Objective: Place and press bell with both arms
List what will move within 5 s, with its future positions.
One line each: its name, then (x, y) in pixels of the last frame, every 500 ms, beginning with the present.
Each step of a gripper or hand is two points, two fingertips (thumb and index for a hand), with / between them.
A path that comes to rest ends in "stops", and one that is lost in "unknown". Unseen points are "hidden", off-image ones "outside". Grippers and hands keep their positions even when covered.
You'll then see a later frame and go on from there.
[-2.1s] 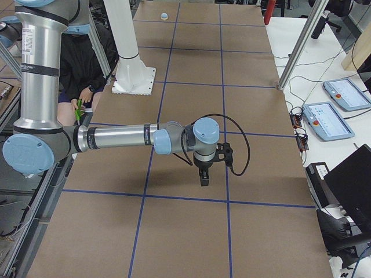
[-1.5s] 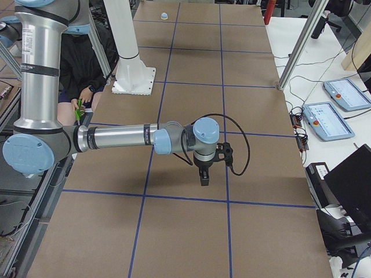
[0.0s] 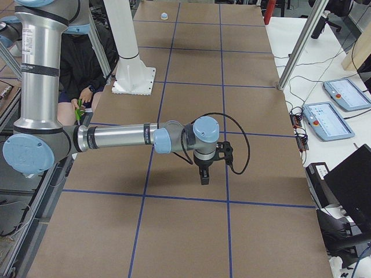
robot's left gripper: outside/(200, 1) (192, 7)/(190, 12) (181, 14)/(178, 19) (171, 16)/(169, 21) (165, 15)/(162, 19) (163, 15)/(161, 19) stops

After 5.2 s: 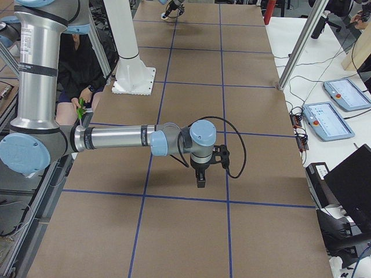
small blue and white bell: (164, 16) (164, 15) (165, 15) (166, 14) (184, 16) (202, 17) (213, 35) (219, 53) (220, 69) (219, 75) (218, 80)
robot's left gripper: (162, 18)/(160, 22) (162, 19)/(160, 22) (161, 19)/(159, 21) (164, 17)/(162, 19) (181, 18)/(179, 20) (198, 19)/(197, 23) (210, 33)/(210, 38) (217, 56)/(218, 61) (217, 70)/(218, 75) (214, 77)/(216, 83) (213, 81)/(214, 86)

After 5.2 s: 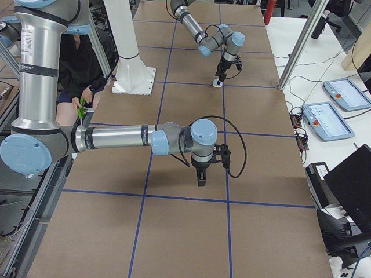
green-handled reacher tool: (80, 144) (79, 144) (78, 144) (75, 144) (66, 146) (64, 147) (63, 148) (68, 145) (75, 141) (81, 137) (83, 136)
robot's left gripper: (213, 80)/(215, 87) (218, 75)/(220, 83) (228, 58)/(229, 64) (227, 35)/(227, 41) (222, 14)/(220, 19) outside/(209, 2) outside stops
robot's right gripper: (199, 164)/(201, 183) (201, 161)/(203, 180) (207, 149)/(209, 167) (213, 129)/(217, 146) (215, 109)/(220, 124) (219, 88)/(222, 101) (216, 78)/(219, 89) (216, 69)/(218, 78) (217, 72)/(218, 76) (219, 76)/(219, 76) (219, 77)/(219, 77)

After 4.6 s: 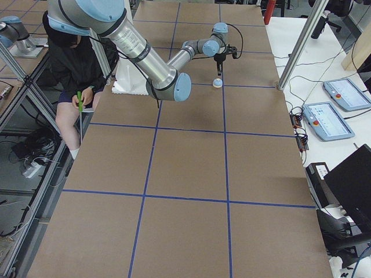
robot's right gripper: (219, 76)/(219, 76) (219, 77)/(219, 77) (218, 80)/(218, 80) (216, 81)/(216, 81) (218, 78)/(218, 78) (221, 73)/(221, 73) (228, 80)/(230, 90) (237, 104)/(242, 118) (228, 144)/(235, 162) (210, 163)/(214, 183) (208, 165)/(211, 185)

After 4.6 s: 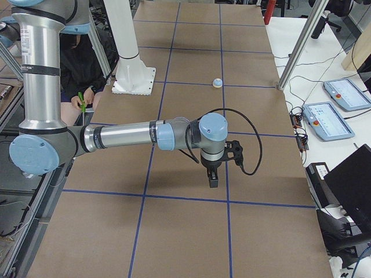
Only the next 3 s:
green-handled reacher tool: (83, 137) (83, 139) (83, 140) (82, 140) (80, 141) (78, 142) (75, 142)
hand on the right: (84, 100)/(86, 105) (82, 99)/(85, 105) (81, 98)/(84, 104) (79, 98)/(84, 104) stops

